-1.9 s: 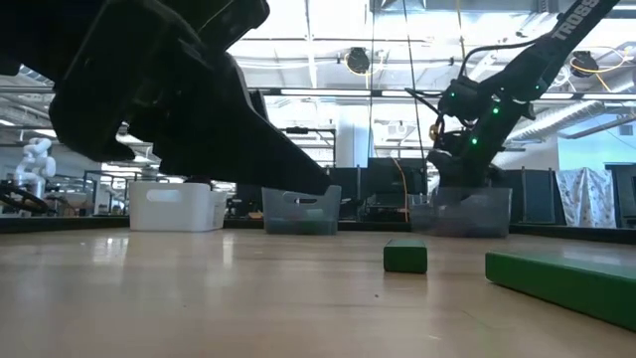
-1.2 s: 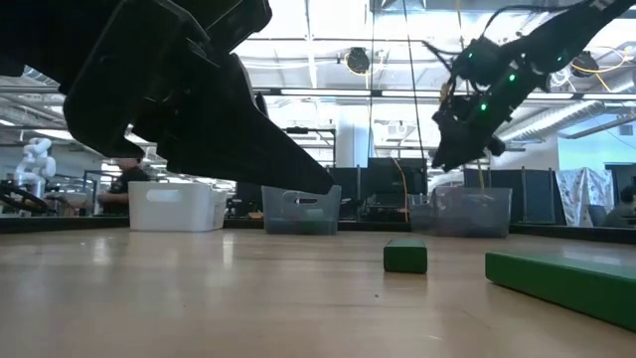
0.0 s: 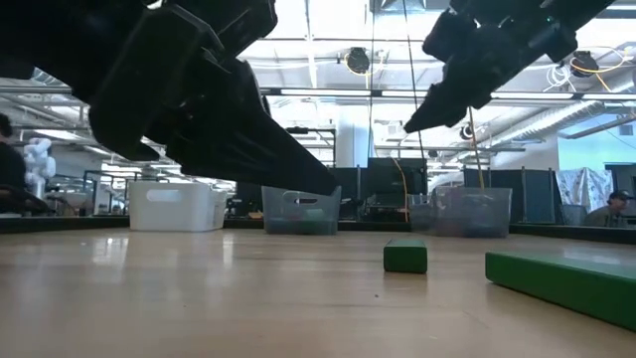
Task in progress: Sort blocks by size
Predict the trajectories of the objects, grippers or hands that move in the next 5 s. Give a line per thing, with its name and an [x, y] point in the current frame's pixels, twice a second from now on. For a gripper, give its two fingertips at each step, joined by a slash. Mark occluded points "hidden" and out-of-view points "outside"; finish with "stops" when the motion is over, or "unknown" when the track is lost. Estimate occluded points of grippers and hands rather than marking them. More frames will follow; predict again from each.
green rectangular block: [405, 256] [405, 256] [405, 256] [397, 250] [387, 240] [380, 228] [379, 203] [386, 132] [411, 127] [431, 149] [448, 175]
robot's left gripper: [327, 179]/[334, 185] [326, 182]/[333, 189] [324, 185]/[330, 194] [324, 186]/[330, 195] [322, 190]/[327, 200] [321, 192]/[327, 202] [319, 194]/[325, 205] [316, 199]/[321, 211] [315, 199]/[320, 212] [321, 196]/[331, 201] [333, 192]/[342, 192]
robot's right gripper: [412, 119]/[406, 128] [391, 133]/[374, 142] [391, 175]/[361, 178] [408, 232]/[366, 227] [425, 274]/[380, 263] [403, 266]/[385, 262] [373, 208]/[364, 209] [382, 130]/[378, 133] [409, 127]/[408, 129] [427, 151]/[431, 152] [445, 176]/[450, 177]

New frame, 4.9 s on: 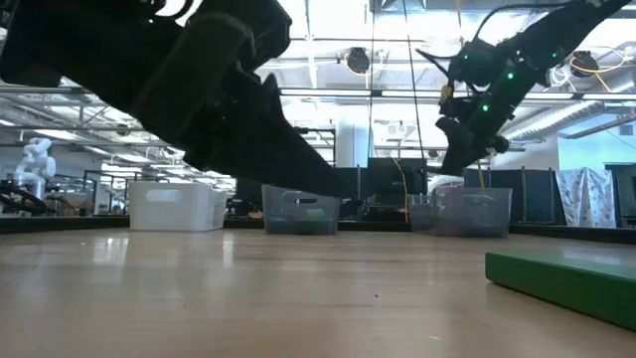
green rectangular block: [445, 171] [463, 203] [464, 219] [465, 226] stops
robot's left gripper: [334, 189]/[344, 188] [328, 200]/[336, 203] [324, 206]/[332, 210] [327, 206]/[335, 210] [326, 206]/[335, 209] [327, 205]/[335, 210] [331, 203]/[337, 208] [327, 196]/[329, 198] [324, 200]/[326, 203] [323, 202]/[325, 204] [319, 207]/[322, 209]
robot's right gripper: [442, 173]/[447, 174] [453, 207]/[458, 207] [444, 213]/[454, 213] [441, 199]/[451, 199] [431, 152]/[440, 155] [424, 118]/[424, 125] [439, 81]/[425, 93] [464, 117]/[428, 124] [543, 202]/[468, 190] [592, 263]/[501, 245] [574, 284]/[494, 264]

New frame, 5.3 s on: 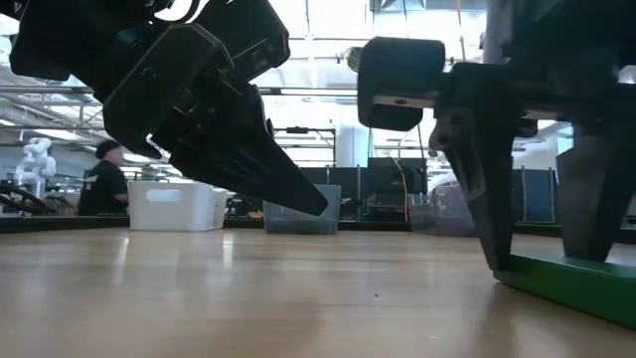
green rectangular block: [583, 285] [547, 246] [511, 206] [464, 148] [427, 114] [426, 133] [434, 153] [452, 186] [464, 213] [465, 217] [466, 222]
robot's left gripper: [320, 206]/[323, 208] [317, 209]/[321, 211] [318, 209]/[321, 211] [316, 211]/[319, 212] [312, 217]/[314, 219] [312, 217]/[314, 219] [308, 217]/[310, 218] [303, 214]/[305, 214] [305, 209]/[309, 210] [306, 207]/[310, 208] [315, 165]/[320, 164]
robot's right gripper: [580, 283]/[506, 270] [557, 296]/[514, 289] [559, 232]/[526, 234] [485, 148]/[466, 152] [447, 116]/[437, 119] [442, 139]/[441, 141] [438, 147]/[441, 149] [448, 185]/[452, 186] [459, 206]/[465, 207] [457, 206]/[463, 207] [432, 158]/[435, 160]

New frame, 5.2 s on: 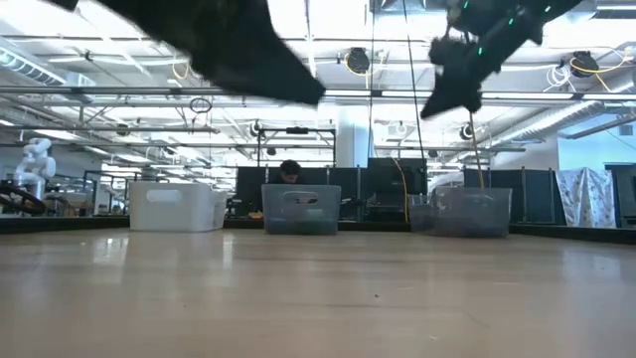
robot's left gripper: [320, 107]/[325, 99] [291, 36]/[294, 25] [238, 32]/[238, 29] [217, 98]/[217, 98] [184, 71]/[184, 71] [151, 67]/[151, 67] [150, 69]/[150, 69] [151, 75]/[151, 75] [155, 89]/[155, 89] [159, 91]/[159, 91] [160, 87]/[160, 87]
robot's right gripper: [421, 119]/[422, 120] [381, 24]/[381, 24] [389, 9]/[389, 9] [375, 41]/[375, 41] [433, 37]/[433, 37] [470, 51]/[470, 51] [486, 49]/[486, 49] [498, 54]/[498, 54] [505, 62]/[505, 62] [505, 74]/[505, 74] [507, 82]/[507, 82]

